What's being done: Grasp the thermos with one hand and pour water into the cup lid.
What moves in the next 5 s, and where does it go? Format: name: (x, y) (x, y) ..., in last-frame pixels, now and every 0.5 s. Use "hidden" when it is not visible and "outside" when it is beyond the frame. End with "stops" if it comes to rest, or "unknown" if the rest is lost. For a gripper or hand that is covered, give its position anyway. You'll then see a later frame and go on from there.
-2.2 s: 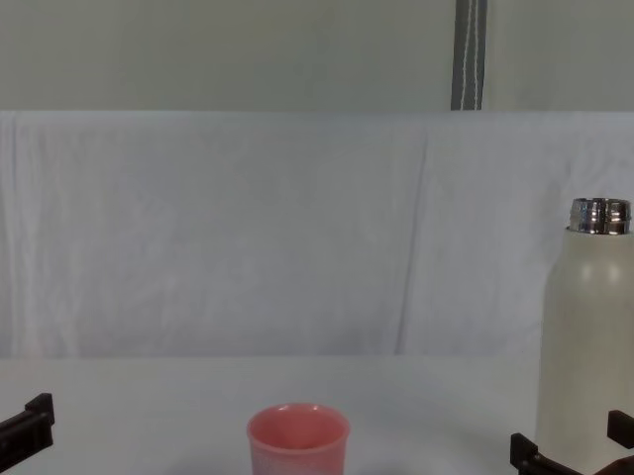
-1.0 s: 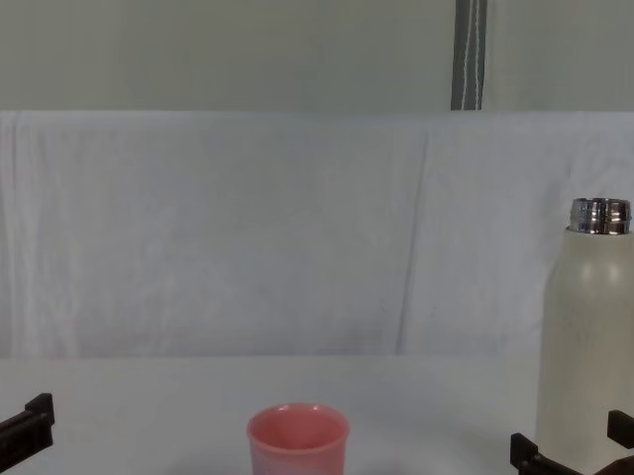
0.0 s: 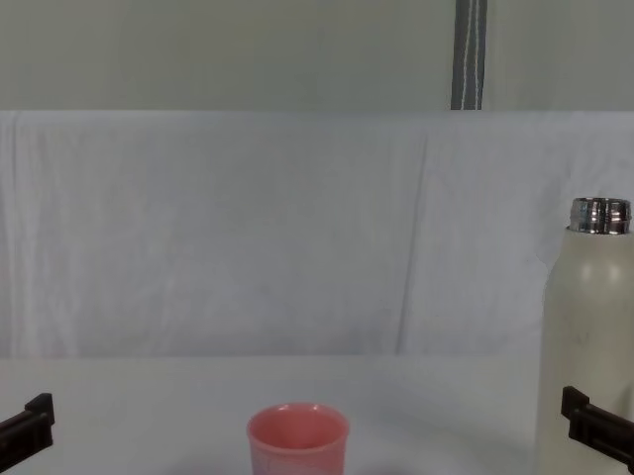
cream thermos with steel neck: (590, 359) (590, 359) (590, 359) (590, 359) (590, 359) (590, 359) (589, 358) (590, 348) (589, 310) (572, 296) (537, 284)
robot's right gripper: (626, 400) (626, 380) (620, 363) (609, 354) (597, 340) (598, 341) (598, 341) (598, 329) (601, 292) (580, 280) (536, 273)

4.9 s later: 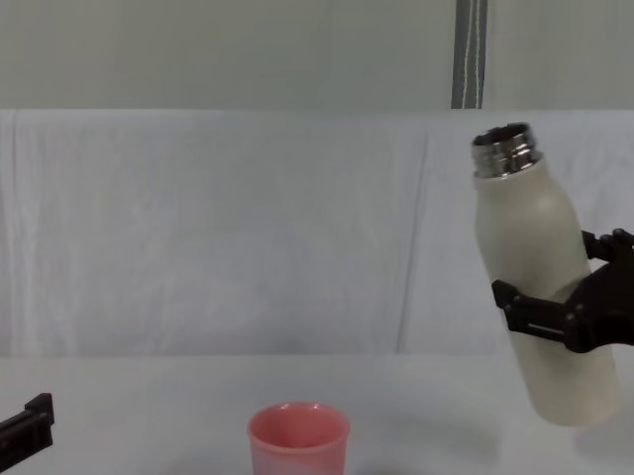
cream thermos with steel neck: (544, 283) (509, 292) (477, 318) (462, 342) (462, 355) (463, 357) (466, 353) (463, 351) (461, 347) (459, 339) (459, 331)
robot's right gripper: (544, 272) (511, 283) (473, 317) (463, 349) (459, 363) (456, 366) (462, 359) (458, 358) (456, 354) (456, 346) (454, 338)

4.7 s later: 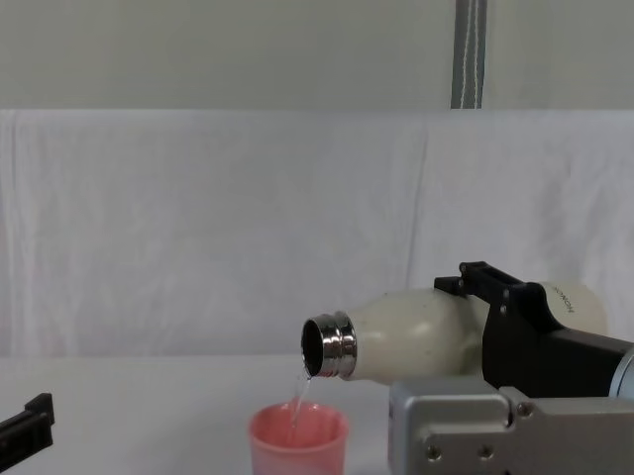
cream thermos with steel neck: (459, 335) (459, 328) (459, 321) (460, 314) (462, 310) (464, 308) (467, 307) (467, 306) (468, 306) (462, 303) (451, 293)
robot's right gripper: (455, 343) (455, 335) (456, 327) (457, 320) (459, 317) (461, 315) (463, 315) (463, 317) (464, 315) (459, 309) (447, 302)

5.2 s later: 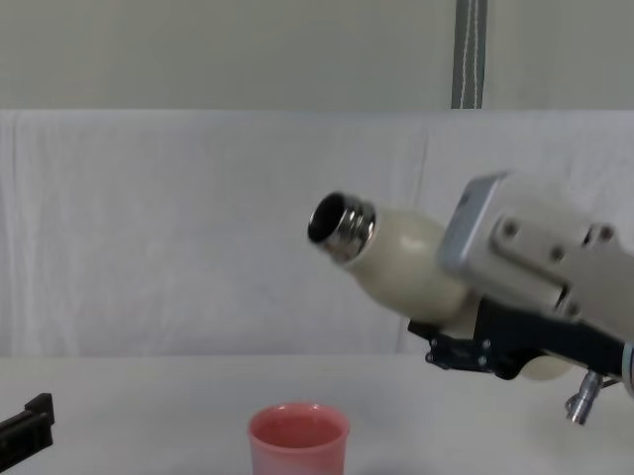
cream thermos with steel neck: (447, 288) (487, 258) (532, 258) (573, 285) (590, 312) (592, 332) (594, 352) (595, 362) (596, 366) stops
robot's right gripper: (450, 288) (491, 246) (540, 243) (585, 271) (606, 298) (612, 323) (607, 341) (607, 350) stops

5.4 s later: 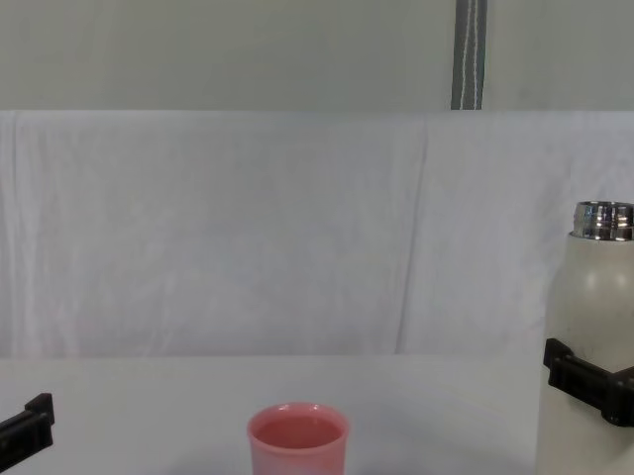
robot's right gripper: (607, 352) (613, 353) (622, 357) outside outside (611, 420) (587, 434) (560, 437) (545, 443) stops

